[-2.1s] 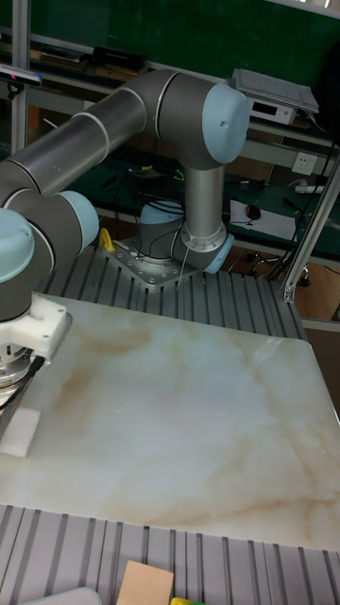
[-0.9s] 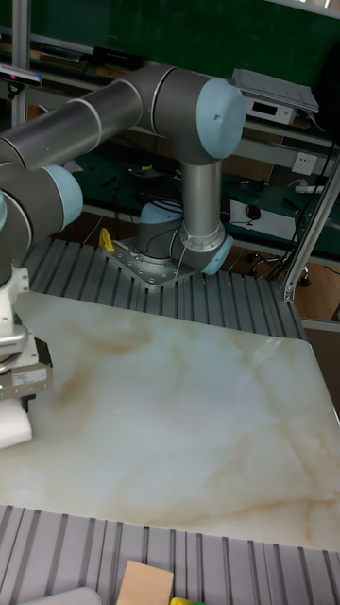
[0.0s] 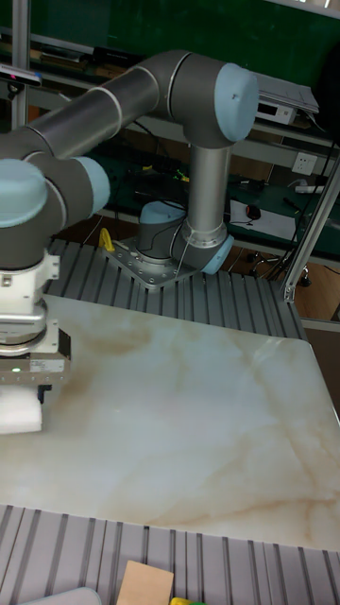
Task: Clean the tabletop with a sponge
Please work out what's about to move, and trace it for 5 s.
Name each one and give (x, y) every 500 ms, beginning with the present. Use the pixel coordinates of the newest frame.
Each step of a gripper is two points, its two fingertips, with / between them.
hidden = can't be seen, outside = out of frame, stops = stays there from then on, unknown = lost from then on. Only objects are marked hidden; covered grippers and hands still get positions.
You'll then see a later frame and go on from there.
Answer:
white sponge: (17, 404) (32, 409) (46, 413) (55, 416) (57, 417) (58, 418) (67, 421) (78, 425) (82, 426) (86, 428) (92, 428)
robot gripper: (0, 404)/(41, 403) (12, 409)/(55, 409) (25, 413)/(68, 415) (33, 417)/(77, 418) (34, 419)/(79, 417) (35, 422)/(80, 416) (43, 425)/(88, 418) (55, 428)/(99, 421) (59, 430)/(103, 423) (63, 431)/(107, 424) (69, 432)/(112, 425)

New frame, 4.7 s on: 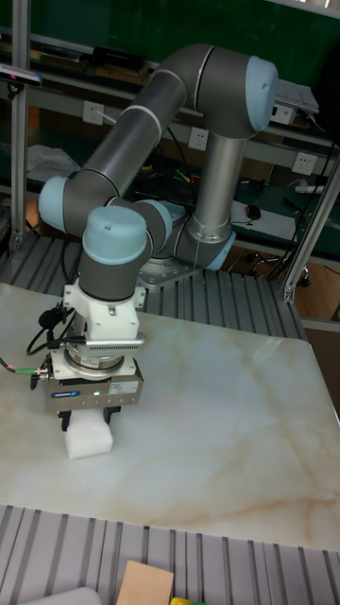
white sponge: (87, 428) (95, 429) (103, 430) (112, 422) (121, 415) (131, 408) (132, 414) (133, 420) (138, 420) (144, 419) (149, 418)
robot gripper: (64, 432)/(107, 425) (73, 432)/(115, 425) (81, 433)/(123, 426) (90, 425)/(132, 420) (100, 418)/(141, 413) (110, 410)/(150, 407) (112, 416)/(152, 412) (113, 422)/(153, 416) (118, 423)/(158, 416) (124, 422)/(164, 415) (130, 422)/(169, 414)

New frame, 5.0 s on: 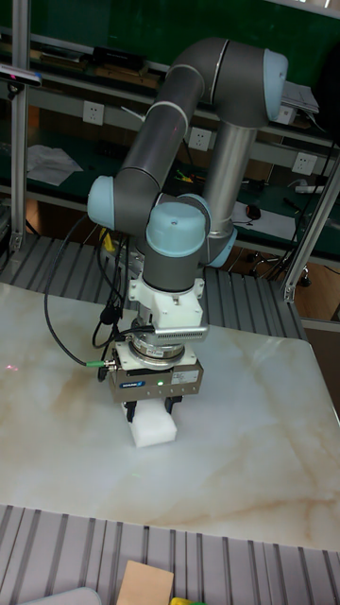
white sponge: (149, 418) (146, 411) (146, 403) (147, 397) (150, 394) (153, 390) (156, 389) (158, 390) (159, 388) (158, 386) (154, 385)
robot gripper: (130, 422)/(169, 414) (127, 414)/(165, 406) (127, 406)/(165, 398) (128, 401)/(166, 393) (131, 397)/(169, 390) (135, 394)/(172, 387) (138, 393)/(175, 386) (141, 393)/(177, 387) (141, 392)/(177, 385) (141, 390)/(177, 383) (137, 389)/(173, 382)

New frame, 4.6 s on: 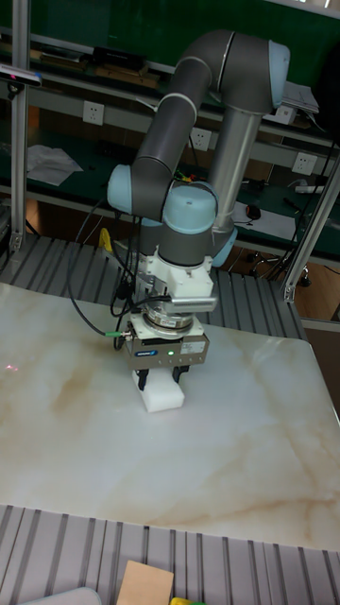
white sponge: (158, 386) (154, 385) (149, 383) (144, 382) (134, 382) (121, 382) (111, 384) (110, 389) (112, 397) (120, 400) (130, 398)
robot gripper: (141, 390)/(177, 383) (137, 389)/(172, 382) (132, 388)/(167, 380) (127, 387)/(162, 379) (116, 388)/(151, 378) (103, 388)/(138, 378) (93, 390)/(129, 378) (91, 396)/(127, 383) (93, 405)/(130, 391) (101, 408)/(137, 393) (111, 406)/(148, 393)

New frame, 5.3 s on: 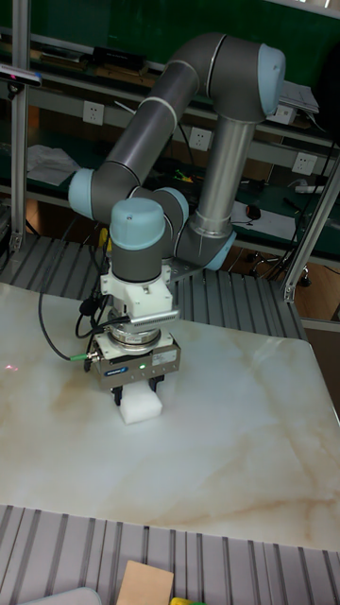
white sponge: (137, 398) (139, 394) (141, 390) (140, 387) (124, 385) (109, 385) (99, 387) (102, 393) (105, 399) (110, 403) (127, 401)
robot gripper: (118, 406)/(154, 392) (120, 401)/(156, 389) (122, 397)/(157, 386) (121, 394)/(156, 382) (105, 393)/(140, 380) (90, 392)/(125, 379) (79, 395)/(115, 380) (82, 401)/(118, 386) (84, 407)/(121, 391) (90, 411)/(127, 395) (107, 408)/(143, 394)

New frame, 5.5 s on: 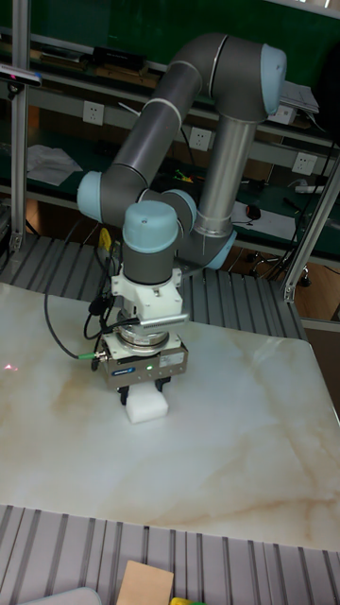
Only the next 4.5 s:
white sponge: (143, 399) (153, 395) (157, 391) (154, 387) (151, 383) (141, 379) (129, 378) (114, 379) (100, 379) (104, 380)
robot gripper: (124, 405)/(160, 392) (134, 401)/(170, 390) (137, 397)/(173, 386) (135, 392)/(170, 381) (132, 388)/(167, 377) (122, 384)/(157, 373) (110, 383)/(145, 371) (95, 385)/(130, 372) (80, 388)/(115, 373) (84, 387)/(121, 373)

